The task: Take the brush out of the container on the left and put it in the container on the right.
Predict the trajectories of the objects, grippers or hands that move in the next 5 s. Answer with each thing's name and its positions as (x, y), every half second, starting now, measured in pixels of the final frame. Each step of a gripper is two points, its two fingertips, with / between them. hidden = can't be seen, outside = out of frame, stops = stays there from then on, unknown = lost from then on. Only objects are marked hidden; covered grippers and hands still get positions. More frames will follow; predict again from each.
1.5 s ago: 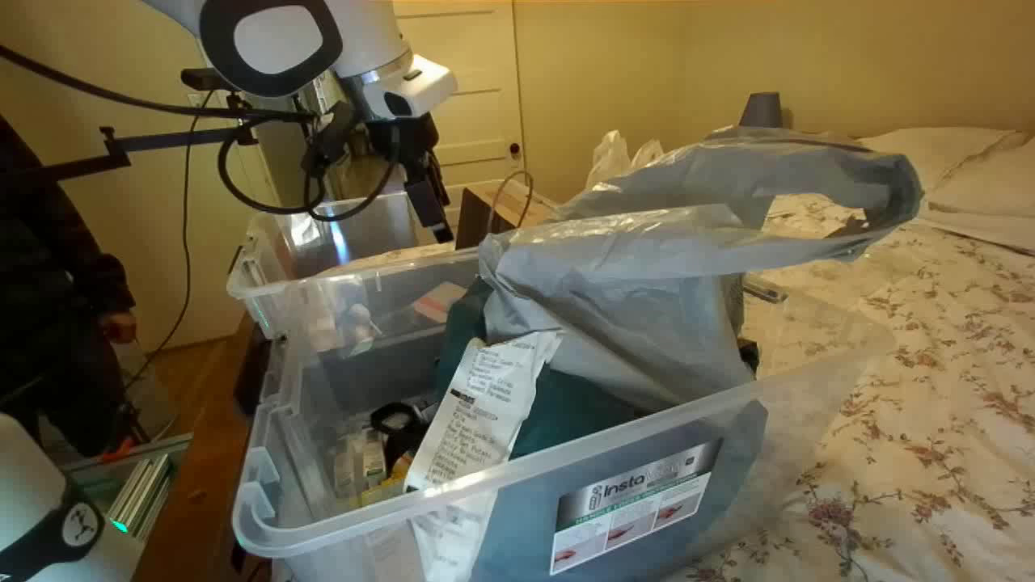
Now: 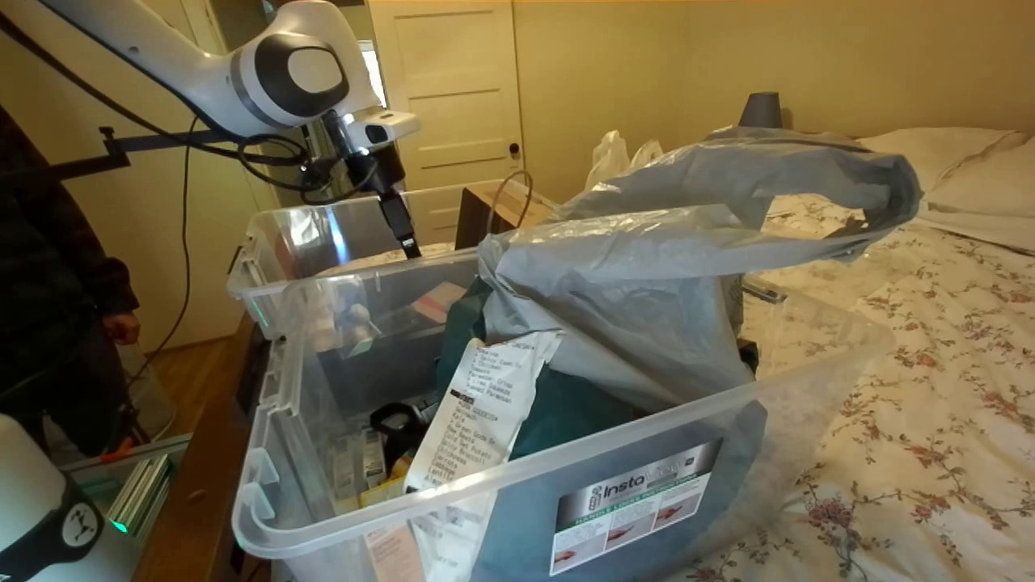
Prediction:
gripper: (416, 258)/(410, 245) (417, 267)/(410, 254) (420, 281)/(413, 276) (427, 281)/(419, 276) (448, 319)/(436, 312) (461, 332)/(445, 328) (465, 343)/(451, 339) (467, 345)/(455, 341) (472, 356)/(467, 353) (454, 328)/(449, 326) (422, 244)/(421, 246)

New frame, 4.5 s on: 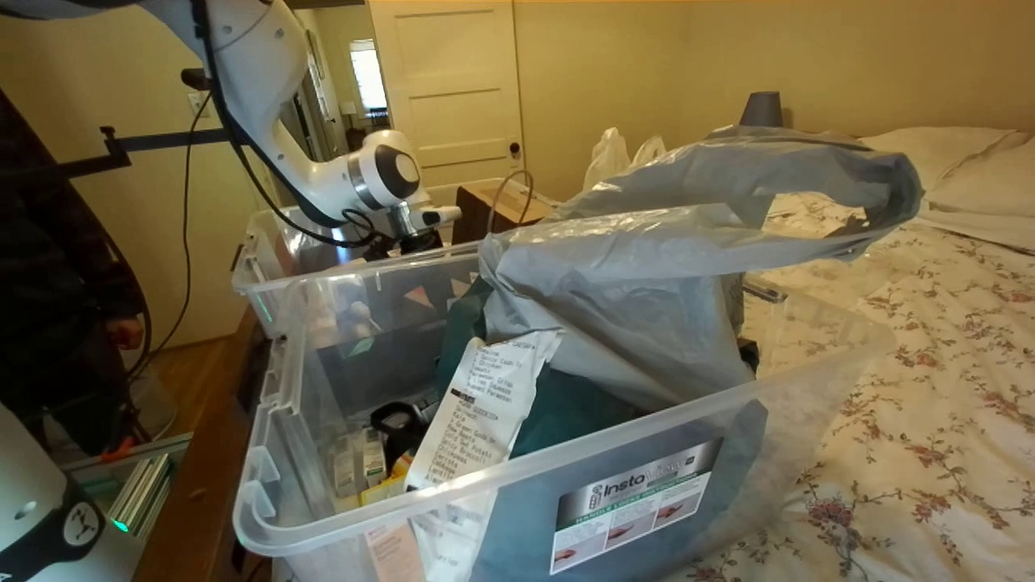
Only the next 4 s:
makeup brush with black handle: hidden (409, 246) (403, 228) (428, 170) (473, 151) (512, 149) hidden hidden hidden
gripper: (452, 324)/(447, 322) (421, 240)/(420, 242) (414, 223)/(413, 225) (440, 164)/(447, 168) (492, 137)/(499, 140) (519, 137)/(520, 142) (572, 188)/(562, 192) (576, 198)/(562, 202) (570, 142)/(563, 150)

